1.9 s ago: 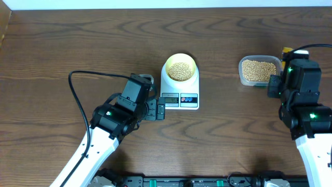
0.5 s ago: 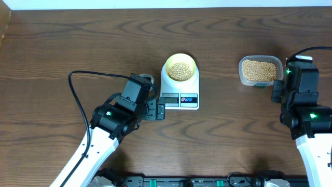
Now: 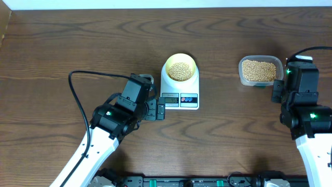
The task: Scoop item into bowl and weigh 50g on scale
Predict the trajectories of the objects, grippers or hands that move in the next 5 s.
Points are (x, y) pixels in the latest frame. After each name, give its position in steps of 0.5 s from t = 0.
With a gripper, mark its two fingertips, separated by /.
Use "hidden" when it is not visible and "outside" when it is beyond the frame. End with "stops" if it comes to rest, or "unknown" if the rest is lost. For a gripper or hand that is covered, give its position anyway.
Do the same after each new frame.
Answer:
robot's left gripper: (137, 102)/(163, 104) (137, 102)/(163, 104) (137, 102)/(163, 105) (137, 102)/(163, 105) (137, 102)/(163, 105) (141, 102)/(166, 107) (142, 101)/(167, 109) stops
robot's right gripper: (292, 82)/(292, 82) (292, 82)/(292, 82) (292, 82)/(292, 82) (292, 82)/(292, 82) (292, 82)/(292, 82) (292, 82)/(292, 82) (292, 82)/(292, 82) (292, 82)/(292, 82) (287, 82)/(287, 82) (284, 81)/(284, 81) (269, 75)/(269, 75)

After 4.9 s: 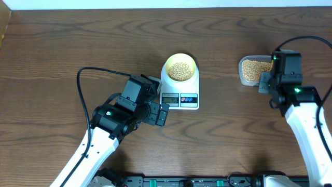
yellow plastic scoop: (276, 66) (265, 67) (260, 68) (258, 69) (258, 70) (261, 71) (264, 69) (262, 67) (257, 63) (245, 51) (223, 45)
robot's right gripper: (273, 77)/(273, 77) (259, 77)/(259, 77) (253, 78)/(253, 78) (256, 77)/(256, 77) (260, 77)/(260, 77) (264, 78)/(264, 78) (270, 76)/(270, 76) (269, 75)/(269, 75) (265, 71)/(265, 71) (253, 62)/(253, 62) (231, 54)/(231, 54)

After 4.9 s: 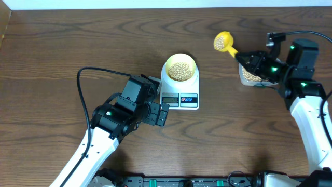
yellow plastic scoop: (226, 44) (212, 48) (199, 52) (190, 54) (188, 56) (186, 57) (186, 57) (187, 58) (187, 58) (188, 59) (190, 56)
robot's right gripper: (235, 55)/(235, 55) (217, 53)/(217, 53) (209, 57)/(209, 57) (197, 65)/(197, 65) (196, 66)/(196, 66) (196, 67)/(196, 67) stops

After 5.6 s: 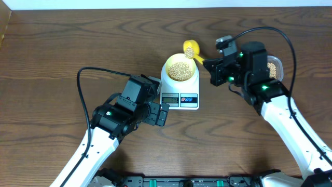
yellow plastic scoop: (193, 51) (209, 50) (228, 51) (253, 64) (264, 66) (253, 52) (242, 37) (229, 29) (206, 42) (183, 55) (185, 57)
robot's right gripper: (205, 63)/(205, 63) (215, 63)/(215, 63) (237, 63)/(237, 63) (258, 76)/(258, 76) (269, 78)/(269, 78) (267, 80)/(267, 80) (264, 69)/(264, 69) (228, 41)/(228, 41) (201, 54)/(201, 54) (194, 65)/(194, 65) (196, 67)/(196, 67)

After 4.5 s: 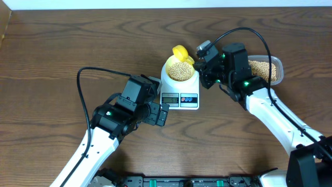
yellow plastic scoop: (183, 55) (185, 57) (183, 58) (181, 61) (180, 63) (180, 65) (180, 67) (181, 67) (180, 67) (179, 67) (184, 62)
robot's right gripper: (194, 65)/(194, 65) (196, 67)/(196, 67) (194, 68)/(194, 68) (194, 71)/(194, 71) (195, 71)/(195, 71) (191, 74)/(191, 74) (190, 78)/(190, 78) (191, 77)/(191, 77) (193, 75)/(193, 75) (192, 75)/(192, 75) (198, 71)/(198, 71)

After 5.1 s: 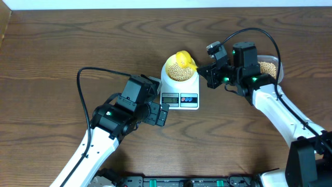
yellow plastic scoop: (186, 61) (188, 60) (184, 63) (184, 63) (181, 67) (177, 70) (182, 66) (186, 63) (189, 60) (189, 58) (198, 52)
robot's right gripper: (198, 70)/(198, 70) (200, 69)/(200, 69) (195, 71)/(195, 71) (193, 73)/(193, 73) (191, 77)/(191, 77) (188, 80)/(188, 80) (192, 77)/(192, 77) (197, 73)/(197, 73) (201, 69)/(201, 69) (202, 67)/(202, 67) (210, 63)/(210, 63)

